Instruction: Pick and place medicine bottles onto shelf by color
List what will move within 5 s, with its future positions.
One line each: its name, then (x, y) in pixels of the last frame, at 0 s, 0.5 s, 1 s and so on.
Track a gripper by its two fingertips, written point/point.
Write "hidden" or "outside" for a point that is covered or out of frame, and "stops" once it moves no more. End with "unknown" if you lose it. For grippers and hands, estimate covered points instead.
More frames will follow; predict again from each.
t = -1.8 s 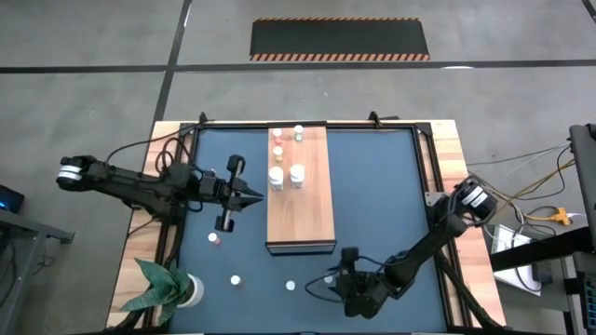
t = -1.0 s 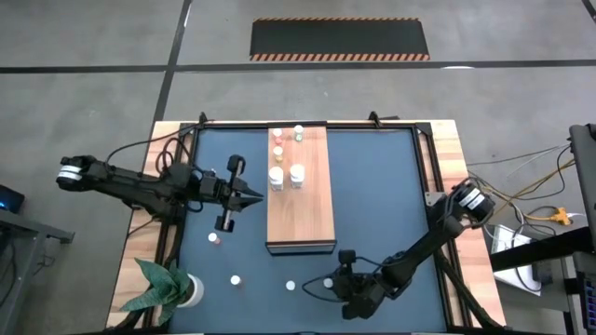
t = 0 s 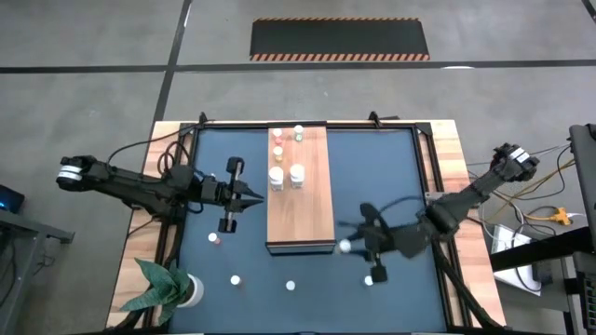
yellow medicine bottle: (345, 248) (328, 167) (316, 146) (311, 151) (308, 153) (307, 154) (305, 153) (302, 153) stops
robot's left gripper: (263, 199)/(263, 200) (263, 171)/(263, 172) (263, 166)/(263, 167) (263, 163)/(263, 164) (263, 163)/(263, 163) (263, 163)/(263, 164) (263, 163)/(263, 164) (263, 163)/(263, 164) (263, 163)/(263, 164) (263, 162)/(263, 163) (257, 147)/(258, 148)
robot's right gripper: (339, 250)/(339, 244) (323, 168)/(324, 163) (311, 148)/(312, 143) (306, 154)/(306, 149) (305, 156)/(306, 148) (312, 152)/(313, 143) (311, 152)/(311, 150) (304, 147)/(304, 147) (304, 149)/(304, 149) (301, 149)/(301, 149) (313, 142)/(313, 142)

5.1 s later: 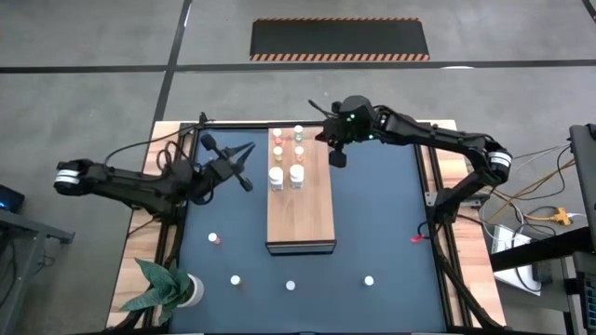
robot's left gripper: (254, 142)/(254, 143) (246, 132)/(246, 133) (258, 166)/(258, 167) (254, 227)/(253, 228) (255, 255)/(254, 256) (254, 256)/(254, 257) (255, 256)/(254, 257) (257, 253)/(257, 254) (257, 253)/(257, 254) (257, 253)/(257, 254) (263, 238)/(263, 239)
robot's right gripper: (315, 139)/(315, 139) (310, 149)/(310, 149) (323, 162)/(323, 162) (345, 238)/(345, 238) (357, 284)/(357, 284) (373, 294)/(373, 289) (370, 284)/(370, 271) (369, 285)/(369, 273) (367, 286)/(367, 277) (367, 286)/(367, 279) (374, 281)/(376, 274)

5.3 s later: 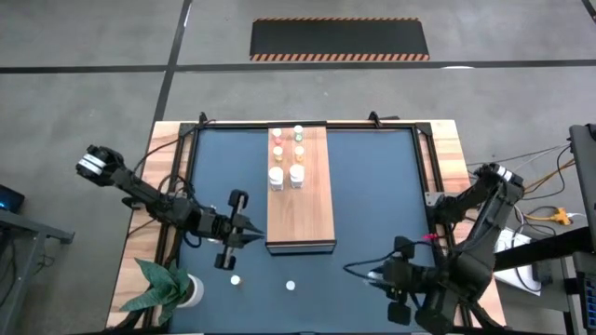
light blue medicine bottle: (373, 277) (346, 241) (320, 218) (299, 210) (286, 207) (279, 204) stops
robot's left gripper: (262, 234)/(262, 236) (256, 230)/(256, 232) (254, 229)/(254, 230) (252, 225)/(252, 226) stops
robot's right gripper: (370, 281)/(371, 273) (347, 247)/(348, 239) (316, 221)/(317, 212) (299, 213)/(300, 206) (284, 208)/(287, 202) (278, 205)/(280, 198) (277, 204)/(280, 197) (279, 205)/(281, 198) (278, 203)/(281, 195) (291, 199)/(293, 193) (286, 199)/(286, 199)

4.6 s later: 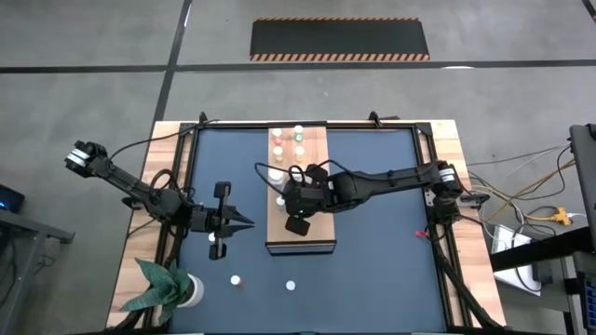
robot's left gripper: (253, 225)/(253, 226) (253, 225)/(253, 226) (253, 225)/(253, 226) (253, 225)/(253, 226) (253, 225)/(253, 226) (253, 225)/(253, 226) (254, 225)/(254, 227) (260, 234)/(260, 235) (271, 263)/(271, 264) (247, 277)/(247, 278) (241, 279)/(243, 282)
robot's right gripper: (292, 200)/(293, 197) (285, 199)/(285, 199) (288, 200)/(288, 200) (285, 202)/(285, 202) (284, 204)/(284, 204) (284, 204)/(284, 204) (300, 203)/(300, 203) (324, 244)/(324, 244) (328, 266)/(328, 266) (342, 255)/(342, 255) (343, 255)/(343, 255)

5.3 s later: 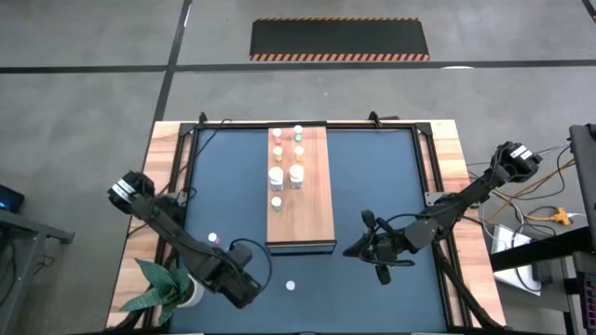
orange medicine bottle: hidden hidden hidden hidden hidden (306, 314) (303, 228) hidden hidden hidden hidden
robot's left gripper: (234, 276)/(243, 283) (229, 274)/(240, 282) (231, 277)/(240, 284) (233, 279)/(238, 284) (242, 315)/(246, 321) (300, 304)/(300, 311) (302, 219)/(305, 225) (306, 218)/(308, 225) (304, 202)/(305, 209) (300, 202)/(301, 209) (297, 202)/(299, 209)

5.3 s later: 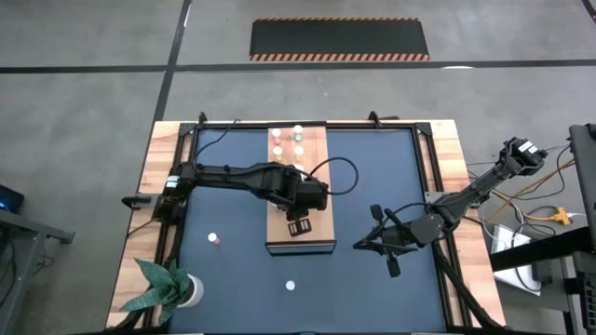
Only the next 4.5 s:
robot's left gripper: (298, 201)/(300, 208) (301, 202)/(303, 210) (299, 197)/(303, 211) (300, 204)/(301, 221) (295, 248)/(291, 264) (278, 243)/(275, 260) (261, 229)/(259, 245) stops
robot's right gripper: (353, 248)/(353, 248) (353, 248)/(353, 248) (353, 248)/(353, 248) (351, 243)/(351, 243) (341, 246)/(341, 246) (327, 242)/(327, 242) (316, 221)/(316, 221) (312, 208)/(312, 208) (307, 214)/(307, 214) (304, 215)/(304, 215)

